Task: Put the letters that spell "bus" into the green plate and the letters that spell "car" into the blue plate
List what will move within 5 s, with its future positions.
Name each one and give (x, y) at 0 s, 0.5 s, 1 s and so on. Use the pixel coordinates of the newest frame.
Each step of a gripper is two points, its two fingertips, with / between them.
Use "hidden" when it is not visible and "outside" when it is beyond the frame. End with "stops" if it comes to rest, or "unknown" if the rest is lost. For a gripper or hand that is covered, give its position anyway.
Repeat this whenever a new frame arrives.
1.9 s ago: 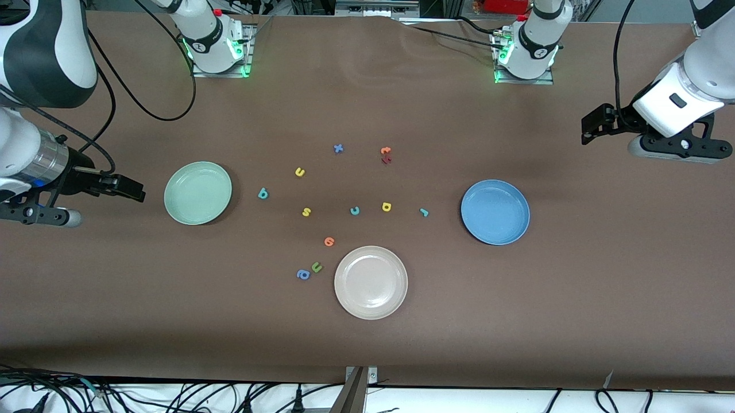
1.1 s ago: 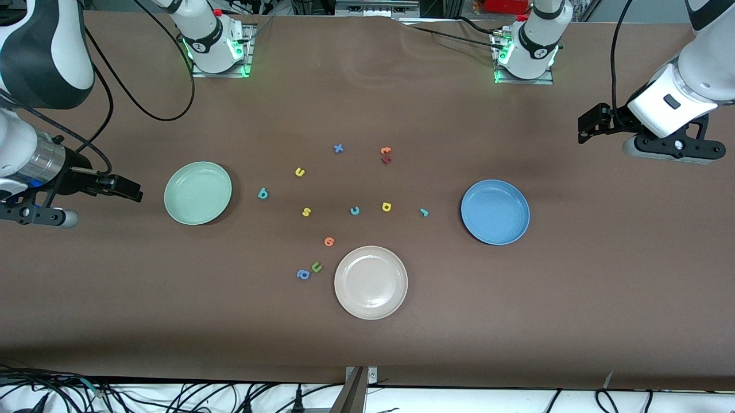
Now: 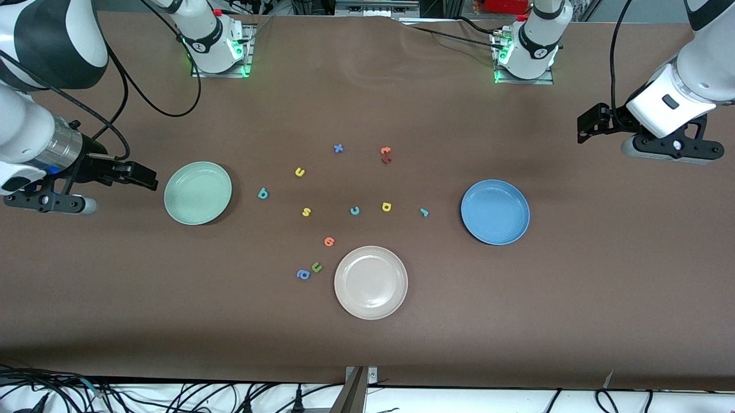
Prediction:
robot's left gripper: (580, 139)/(625, 145) (579, 140)/(625, 145) (579, 140)/(625, 145) (579, 140)/(625, 145) (579, 140)/(625, 145) (579, 140)/(625, 145) (579, 140)/(625, 145) (579, 140)/(625, 145) (575, 138)/(621, 144) (522, 134)/(563, 146) (457, 170)/(491, 183)
robot's right gripper: (114, 183)/(155, 187) (123, 183)/(164, 186) (123, 191)/(163, 196) (124, 190)/(164, 196) (124, 190)/(164, 196) (125, 190)/(164, 196) (130, 188)/(169, 195) (194, 177)/(231, 185) (258, 174)/(290, 183) (274, 170)/(301, 179) (286, 166)/(310, 177)

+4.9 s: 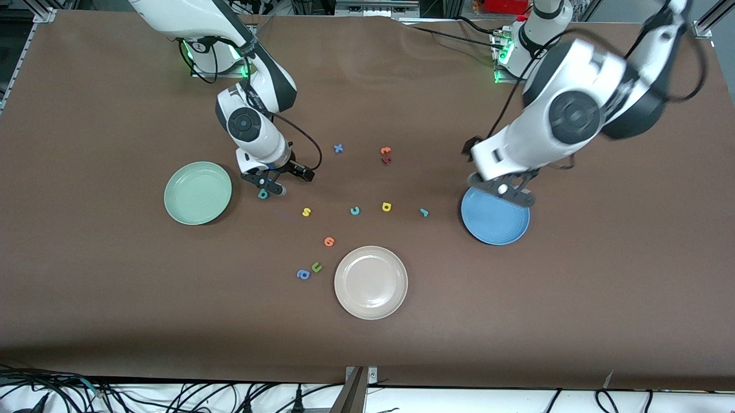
yellow letter u: hidden hidden (300, 172) (300, 172) (298, 172) (275, 168) (225, 176) (184, 186) (187, 192) hidden (187, 194)
robot's left gripper: (472, 158)/(508, 172) (420, 194)/(450, 207) (386, 202)/(412, 214) (367, 203)/(392, 209) (359, 211)/(382, 213) (350, 210)/(372, 209) (348, 211)/(368, 211) (349, 210)/(364, 210) (351, 211)/(360, 211) (367, 210)/(377, 210) (423, 220)/(434, 220)
robot's right gripper: (283, 167)/(307, 178) (290, 165)/(312, 175) (292, 164)/(308, 171) (293, 164)/(308, 172) (297, 167)/(304, 170) (279, 162)/(285, 165) (217, 165)/(226, 168) (179, 183)/(188, 184) (175, 188)/(195, 190) (197, 181)/(226, 187) (242, 184)/(268, 194)

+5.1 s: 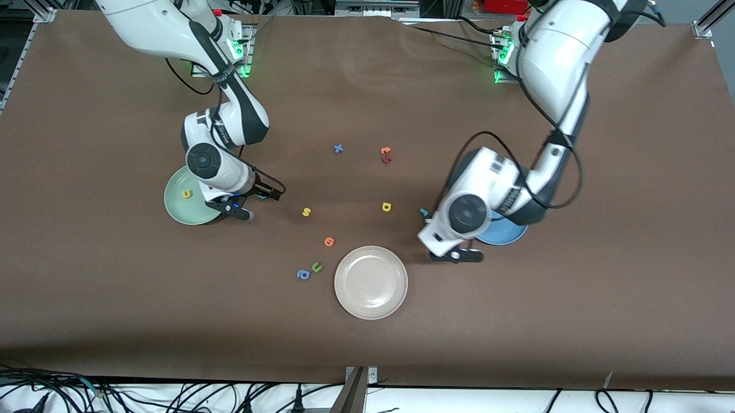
yellow letter a: (387, 206) (387, 206) (387, 206) hidden hidden hidden hidden hidden hidden hidden (514, 224)
robot's left gripper: (440, 222)/(451, 223) (482, 213)/(494, 214) (446, 202)/(477, 209) (389, 199)/(418, 210) (383, 203)/(408, 213) (376, 201)/(399, 210) (385, 207)/(393, 210) (420, 214)/(429, 216) (467, 211)/(477, 213) (483, 208)/(503, 212) (458, 206)/(489, 215)
robot's right gripper: (248, 185)/(274, 195) (251, 188)/(275, 197) (258, 192)/(271, 198) (260, 193)/(268, 197) (212, 186)/(220, 189) (202, 182)/(210, 184) (193, 181)/(220, 188) (238, 185)/(266, 196) (287, 203)/(311, 216) (296, 206)/(319, 217) (293, 207)/(314, 217)

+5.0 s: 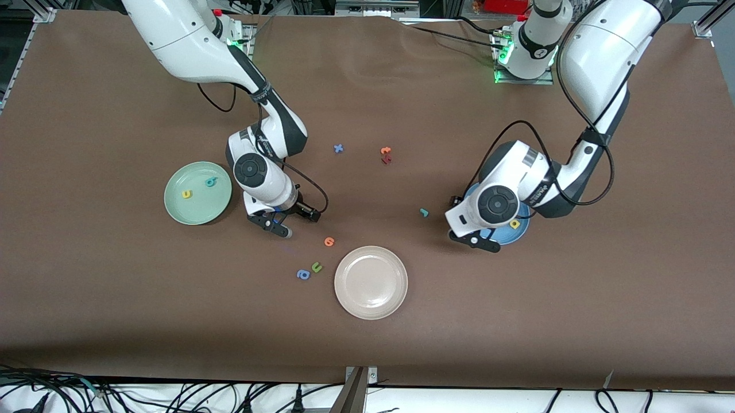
teal letter r: (424, 212) hidden hidden hidden hidden hidden hidden hidden hidden hidden (489, 226)
robot's left gripper: (461, 205)/(491, 214) (429, 212)/(458, 223) (411, 209)/(436, 216) (412, 209)/(431, 214) (416, 210)/(427, 213) (418, 210)/(426, 212) (445, 211)/(454, 213) (478, 213)/(494, 218) (476, 204)/(510, 214) (519, 175)/(562, 182) (580, 162)/(627, 168)
robot's right gripper: (293, 207)/(314, 217) (299, 208)/(313, 215) (304, 210)/(311, 213) (267, 200)/(274, 204) (196, 181)/(204, 183) (189, 173)/(196, 174) (175, 173)/(197, 177) (127, 174)/(164, 180) (95, 168)/(136, 175) (89, 163)/(131, 169) (88, 162)/(130, 167)

